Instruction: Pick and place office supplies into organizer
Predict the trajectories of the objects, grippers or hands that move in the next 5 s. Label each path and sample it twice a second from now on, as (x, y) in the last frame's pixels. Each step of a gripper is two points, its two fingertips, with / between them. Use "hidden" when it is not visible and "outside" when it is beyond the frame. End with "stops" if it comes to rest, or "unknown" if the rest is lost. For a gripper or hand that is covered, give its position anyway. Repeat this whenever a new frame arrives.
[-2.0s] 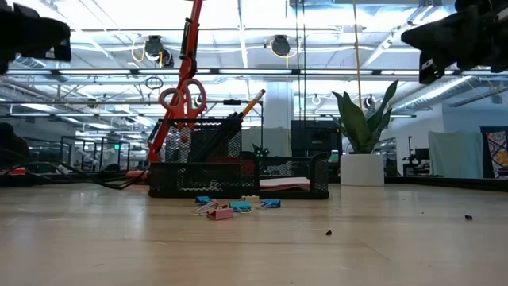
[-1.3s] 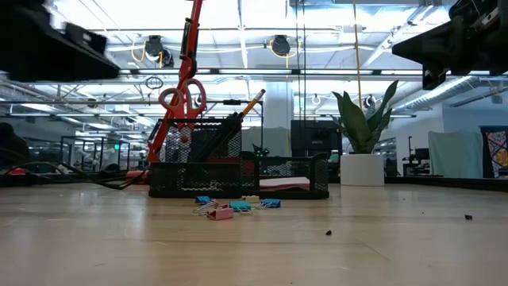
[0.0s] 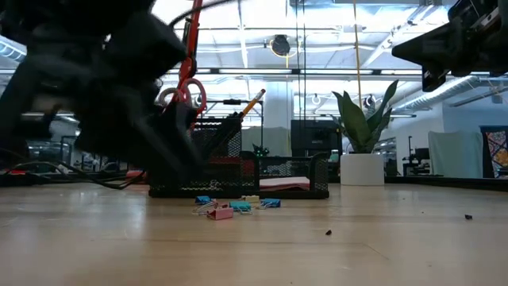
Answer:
pink binder clip: (209, 207) (213, 207) (216, 207) (216, 207) (216, 207) (216, 207) (217, 207) (229, 208) (232, 208) (228, 208) (212, 209)
pink binder clip: (221, 213) (221, 213) (221, 213) (221, 213) (221, 213) (221, 213) (221, 213) (234, 214) stops
teal binder clip: (240, 207) (241, 207) (242, 207) (242, 207) (242, 207) (243, 207) (243, 207) (245, 207) (245, 207) (303, 207) (333, 207)
robot's left gripper: (205, 167)/(184, 171) (229, 195)/(212, 207) (212, 191)/(190, 199) (221, 162)/(199, 157) (208, 193)/(183, 193) (213, 205)/(191, 209) (223, 197)/(205, 201) (234, 205)/(219, 211) (228, 217)/(211, 226) (223, 219)/(217, 222) (222, 202)/(221, 202)

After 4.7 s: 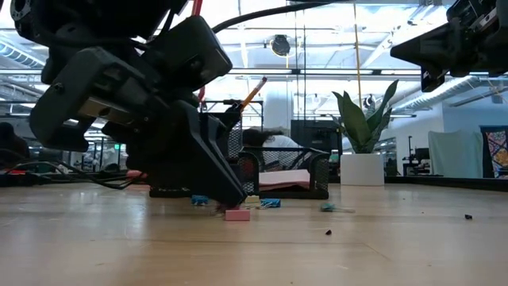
pink binder clip: (226, 208) (203, 209) stops
robot's left gripper: (223, 218)/(220, 219) (220, 177)/(219, 177) (228, 116)/(225, 115) (214, 133)/(189, 127) (253, 187)/(222, 197) (235, 182)/(197, 188) (215, 154)/(194, 164) (192, 163)/(135, 171) (213, 155)/(152, 173) (220, 158)/(165, 168) (238, 203)/(183, 215)

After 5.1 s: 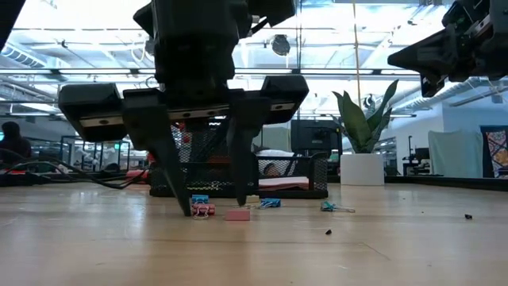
pink binder clip: (203, 211) (202, 211) (208, 180) (213, 149) (217, 124) hidden hidden hidden (195, 184) stops
robot's left gripper: (235, 208)/(183, 218) (208, 217)/(190, 220) (206, 193)/(190, 195) (240, 117)/(234, 121) (213, 125)/(210, 128) (205, 152)/(202, 156) (207, 153)/(199, 162) (214, 139)/(200, 149) (206, 129)/(178, 134) (208, 171)/(206, 172) (208, 190)/(207, 191)

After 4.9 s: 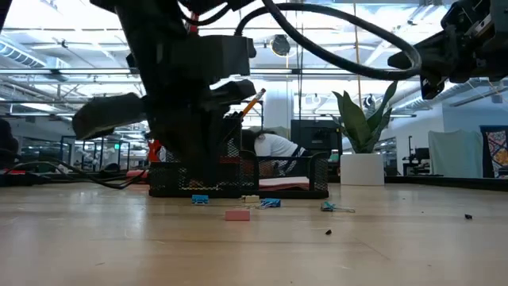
blue binder clip: (200, 199) (197, 200) (164, 206) (145, 211) (142, 211) (141, 211) (141, 211) (143, 211) (146, 212) (153, 212) (205, 149)
robot's left gripper: (213, 182)/(212, 183) (200, 204)/(199, 204) (156, 216)/(155, 217) (99, 211)/(97, 212) (159, 171)/(145, 172) (156, 190)/(115, 189) (164, 198)/(127, 202) (164, 208)/(130, 215) (152, 214)/(123, 219) (147, 215)/(135, 217) (198, 146)/(190, 149)

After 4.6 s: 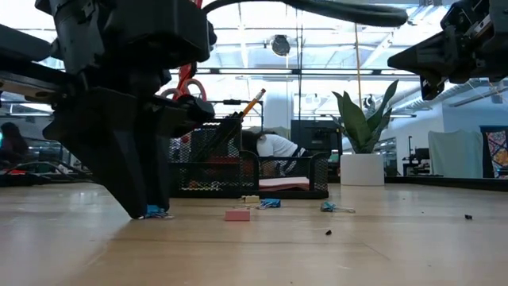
blue binder clip: (155, 212) (206, 146) (210, 138) hidden hidden (192, 183) stops
robot's left gripper: (150, 212)/(138, 214) (210, 130)/(204, 133) (205, 140)/(203, 142) (196, 165)/(194, 167) (197, 163)/(190, 172) (203, 40)/(199, 42) outside (106, 14)/(106, 14) outside (100, 59)/(100, 59) (100, 77)/(100, 77)
robot's right gripper: (387, 89)/(387, 89) (387, 89)/(387, 89) (387, 89)/(387, 89) (387, 89)/(387, 89) (387, 89)/(387, 89) (387, 89)/(387, 90) (387, 89)/(387, 90) (387, 89)/(387, 89) (386, 91)/(386, 91) (392, 77)/(392, 78) (346, 54)/(345, 55)

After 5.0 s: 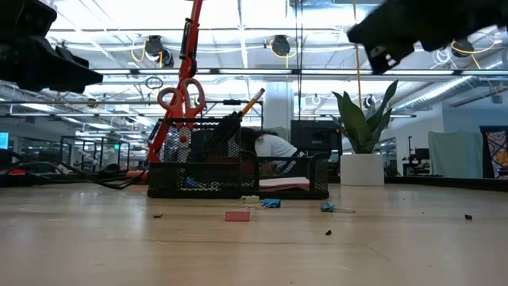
teal binder clip: (333, 207) (333, 207) (333, 207) (333, 207) (334, 208) (334, 208) (332, 207) (253, 149) (200, 113) (202, 156) hidden
robot's left gripper: (100, 77)/(100, 77) (100, 89)/(99, 89) (100, 88)/(100, 87) (100, 87)/(100, 87) (101, 85)/(100, 85) (100, 85)/(100, 85) (100, 85)/(100, 85) (100, 85)/(100, 85) (101, 86)/(99, 86) (100, 90)/(98, 90) (100, 92)/(98, 91)
robot's right gripper: (346, 54)/(345, 55) (315, 81)/(309, 104) (289, 138)/(301, 154) (310, 208)/(323, 210) (319, 240)/(325, 231) (333, 248)/(336, 240) (319, 239)/(320, 237) (241, 164)/(243, 166) (191, 114)/(194, 116) (194, 160)/(197, 160) (194, 168)/(200, 167)

